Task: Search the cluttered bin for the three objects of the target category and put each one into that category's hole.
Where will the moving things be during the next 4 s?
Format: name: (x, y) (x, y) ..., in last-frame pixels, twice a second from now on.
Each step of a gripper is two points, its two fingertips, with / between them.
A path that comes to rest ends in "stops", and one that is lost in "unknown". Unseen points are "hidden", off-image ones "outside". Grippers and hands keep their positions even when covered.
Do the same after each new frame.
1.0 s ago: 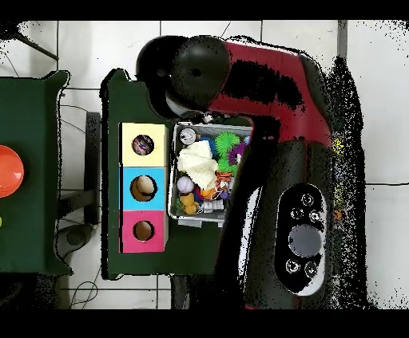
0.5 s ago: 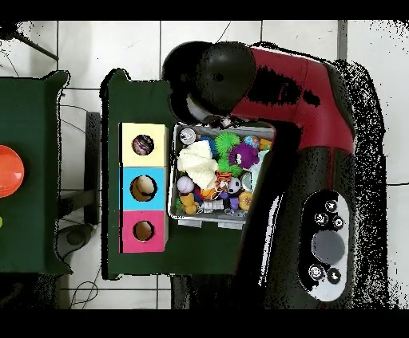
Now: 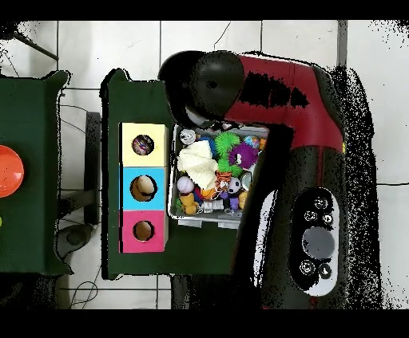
gripper: (217, 102)/(229, 115) (215, 101)/(226, 114) (206, 101)/(218, 114) (202, 102)/(214, 115) (201, 103)/(213, 116) (199, 103)/(211, 116) (199, 100)/(211, 113) (206, 94)/(218, 106) (206, 93)/(217, 106)

